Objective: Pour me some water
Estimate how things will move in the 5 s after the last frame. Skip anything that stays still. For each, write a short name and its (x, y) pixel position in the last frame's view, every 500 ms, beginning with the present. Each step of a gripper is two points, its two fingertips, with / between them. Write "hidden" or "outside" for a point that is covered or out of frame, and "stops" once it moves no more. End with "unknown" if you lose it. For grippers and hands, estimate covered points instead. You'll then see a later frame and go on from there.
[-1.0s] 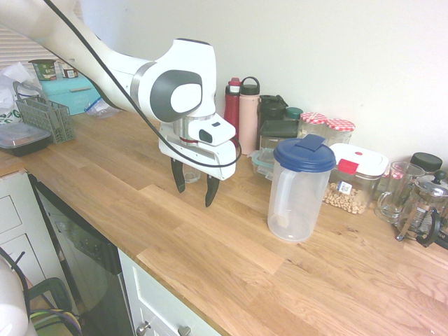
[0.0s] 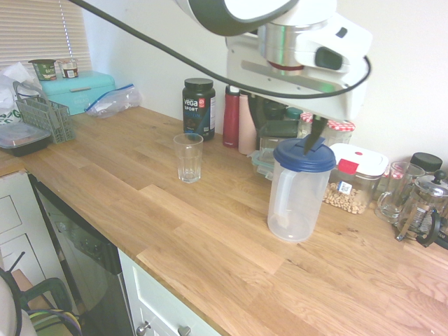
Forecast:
clear pitcher with blue lid: (299, 189) (299, 189) (299, 189) (299, 189) (299, 189) (301, 186) (301, 171) (260, 149) (223, 148) (208, 150) (224, 142)
gripper: (299, 147)/(259, 131) (316, 187)/(277, 170) (302, 187)/(264, 174) (305, 191)/(268, 179) (300, 191)/(276, 183) (291, 190)/(283, 187) (297, 173)/(293, 172) (264, 144)/(260, 143) (217, 133)/(214, 133) (212, 127)/(209, 129) (229, 117)/(227, 118)

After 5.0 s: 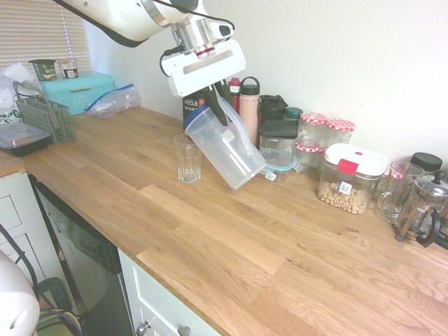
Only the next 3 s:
clear pitcher with blue lid: (224, 142) (225, 142) (219, 137) (229, 125) (262, 128) (287, 150) (307, 180)
gripper: (229, 117)/(227, 118) (229, 115)/(227, 116) (226, 112)/(224, 114) (240, 102)/(236, 103) (275, 113)/(271, 113) (316, 148)/(311, 148) (312, 182)/(308, 181)

